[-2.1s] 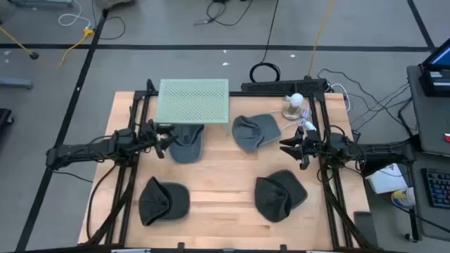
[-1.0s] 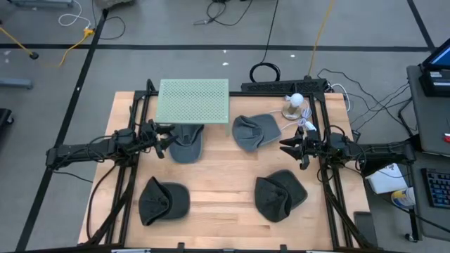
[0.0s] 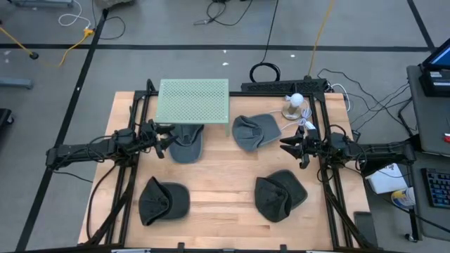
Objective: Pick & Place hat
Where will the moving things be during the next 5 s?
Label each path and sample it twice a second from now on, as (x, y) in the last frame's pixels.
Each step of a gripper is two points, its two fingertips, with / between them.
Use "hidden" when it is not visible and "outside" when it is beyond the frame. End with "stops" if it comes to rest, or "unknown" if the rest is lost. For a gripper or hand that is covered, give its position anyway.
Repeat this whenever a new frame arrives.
robot's right gripper: (279, 147)/(279, 142) (277, 144)/(278, 139) (281, 143)/(283, 138) (292, 144)/(296, 140) (289, 148)/(294, 144) (287, 149)/(292, 145) (284, 152)/(294, 149) (286, 158)/(296, 159) (287, 174)/(297, 177) (296, 191)/(307, 193) (306, 196)/(315, 195)

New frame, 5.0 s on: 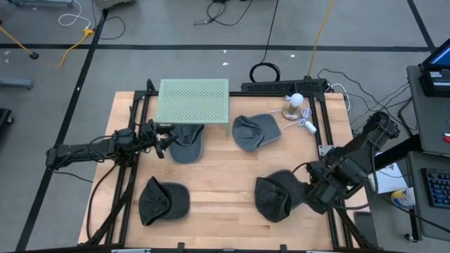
black baseball cap: (280, 196) (280, 196) (280, 196) (280, 196) (280, 196) (280, 196) (278, 196) (275, 195) (268, 186) (261, 166) (260, 144)
robot's right gripper: (306, 196)/(315, 195) (313, 203)/(313, 193) (309, 202)/(305, 192) (302, 213)/(298, 204) (306, 207)/(302, 199) (302, 206)/(298, 198) (298, 201)/(298, 200) (295, 201)/(295, 201) (292, 196)/(292, 196) (283, 180)/(283, 180) (278, 164)/(278, 163)

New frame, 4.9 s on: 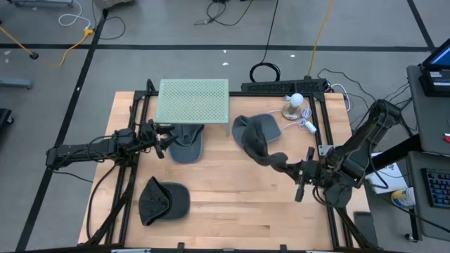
black baseball cap: (260, 145) (260, 132) (256, 128) (251, 124) (258, 109) (259, 98) (247, 88) (235, 84) (229, 85) (228, 86) (231, 90)
robot's left gripper: (176, 128)/(179, 137) (176, 128)/(179, 137) (176, 128)/(178, 136) (175, 127)/(176, 136) (163, 117)/(160, 124) (159, 109)/(153, 114) (178, 103)/(172, 108) (197, 95)/(192, 101) (213, 91)/(207, 98) (213, 96)/(204, 101) (210, 95)/(208, 96)
robot's right gripper: (278, 166)/(279, 166) (275, 155)/(275, 155) (272, 150)/(272, 150) (266, 145)/(266, 145) (270, 132)/(270, 132) (265, 122)/(266, 121) (251, 112)/(251, 111) (236, 111)/(236, 110) (234, 112)/(234, 111) (233, 112)/(234, 112) (229, 117)/(230, 112)

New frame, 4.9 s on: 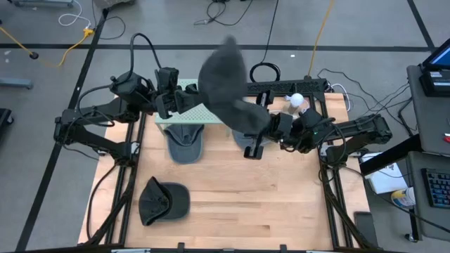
black baseball cap: (229, 89) (236, 96) (226, 88) (219, 95) (212, 102) (203, 89) (195, 69) (196, 74) (193, 85) (189, 91) (186, 93)
robot's left gripper: (211, 95)/(207, 97) (206, 93)/(205, 93) (191, 76)/(190, 76) (191, 88)/(191, 88) (188, 94)/(188, 94) (181, 79)/(181, 79) (171, 60)/(171, 59) (178, 64)/(178, 64) (178, 76)/(178, 76) (173, 83)/(174, 83) (170, 88)/(172, 85)
robot's right gripper: (232, 114)/(233, 111) (225, 125)/(227, 114) (234, 131)/(238, 116) (240, 140)/(244, 126) (242, 154)/(245, 140) (243, 155)/(246, 141) (243, 154)/(246, 141) (242, 153)/(245, 140) stops

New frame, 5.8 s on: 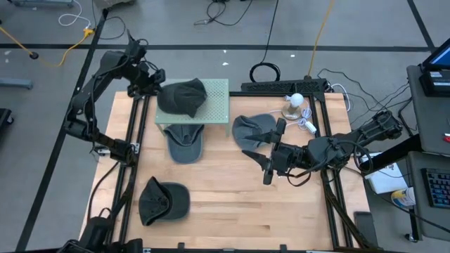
robot's left gripper: (156, 95)/(162, 92) (156, 86)/(162, 83) (169, 87)/(175, 84) (178, 82)/(185, 80) (196, 88)/(204, 88) (204, 93)/(211, 96) (210, 94)/(215, 100) (205, 96)/(209, 103) (200, 95)/(203, 101) (199, 96)/(199, 96) (196, 99)/(196, 99)

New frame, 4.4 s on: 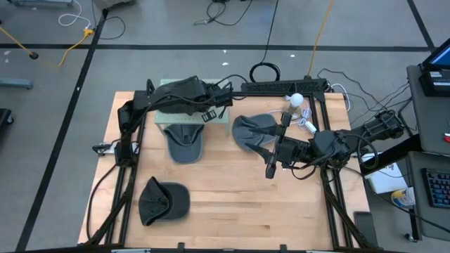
robot's left gripper: (199, 96)/(199, 97) (197, 99)/(197, 99) (196, 99)/(196, 99) (193, 97)/(193, 97) (193, 99)/(195, 102) (195, 95)/(200, 102) (214, 99)/(221, 104) (225, 99)/(231, 103) (225, 98)/(230, 106) (210, 128)/(213, 139) (184, 156)/(183, 167)
robot's right gripper: (245, 143)/(249, 130) (245, 143)/(249, 130) (245, 143)/(248, 131) (245, 143)/(248, 131) (245, 143)/(248, 131) (245, 143)/(248, 131) (249, 132)/(254, 120) (248, 133)/(254, 122) (245, 138)/(249, 126) stops

